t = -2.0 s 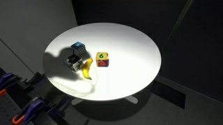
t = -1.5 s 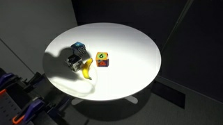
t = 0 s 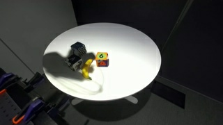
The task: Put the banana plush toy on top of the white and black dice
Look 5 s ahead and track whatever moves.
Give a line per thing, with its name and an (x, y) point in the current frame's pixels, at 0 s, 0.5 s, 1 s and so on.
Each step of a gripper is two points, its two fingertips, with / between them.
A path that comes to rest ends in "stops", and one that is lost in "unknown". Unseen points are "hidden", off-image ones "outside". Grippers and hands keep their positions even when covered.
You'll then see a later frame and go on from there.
gripper: outside outside (74, 5)/(48, 4) (75, 9)/(48, 7) (77, 12)/(51, 10) (91, 23)/(69, 22) (92, 37)/(72, 35) (95, 50)/(78, 49) (95, 57)/(80, 56) (95, 57)/(80, 56) (94, 63)/(79, 62)

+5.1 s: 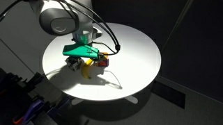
gripper: (94, 65)/(79, 63) (94, 66)/(80, 66) (93, 67)/(79, 67) (92, 67)/(79, 67) (93, 66)/(80, 66) (94, 67)/(81, 67) (94, 67)/(82, 67) (94, 67)/(82, 67) (93, 67)/(81, 67) (92, 66)/(80, 66) (91, 65)/(79, 65)

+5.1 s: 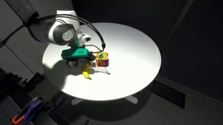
yellow banana plush toy: (86, 69) (86, 69) (86, 69) (86, 69) (86, 69) (86, 69) (84, 67) (81, 65) (83, 62) (87, 62) (88, 63)
gripper: (91, 65)/(78, 65) (90, 65)/(78, 65) (91, 66)/(79, 66) (92, 67)/(80, 67) (91, 68)/(81, 68) (89, 69)/(84, 69) (87, 67)/(82, 67) (83, 65)/(77, 64) (85, 63)/(80, 60) (88, 64)/(84, 61) (89, 65)/(85, 61)

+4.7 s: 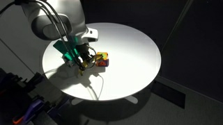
yellow banana plush toy: (88, 62) (88, 63) (87, 64) (86, 66) (84, 68) (78, 67) (67, 60) (61, 53) (60, 47) (61, 46) (61, 45)
gripper: (89, 65)/(85, 62) (89, 65)/(85, 61) (88, 66)/(84, 62) (89, 69)/(86, 64) (89, 71)/(86, 66) (78, 69)/(76, 64) (66, 63)/(64, 59) (60, 56)/(57, 52) (60, 49)/(57, 46) stops

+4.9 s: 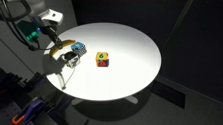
yellow banana plush toy: (61, 46) (59, 44) (57, 42) (60, 40) (63, 42) (65, 43) (68, 45) (70, 46) (72, 47) (72, 48) (72, 50)
gripper: (61, 49)/(58, 46) (58, 48)/(55, 45) (55, 46)/(52, 42) (60, 43)/(57, 40) (63, 44)/(61, 41) (65, 46)/(62, 43) (68, 48)/(65, 45) (70, 49)/(67, 46) (71, 50)/(68, 47) (72, 50)/(68, 48) (73, 50)/(66, 46)

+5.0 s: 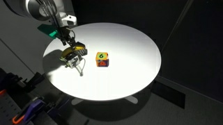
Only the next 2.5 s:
gripper: (73, 50)/(66, 46) (71, 48)/(63, 43) (67, 46)/(60, 40) (63, 45)/(57, 40) (54, 38)/(47, 33) (46, 28)/(38, 21)

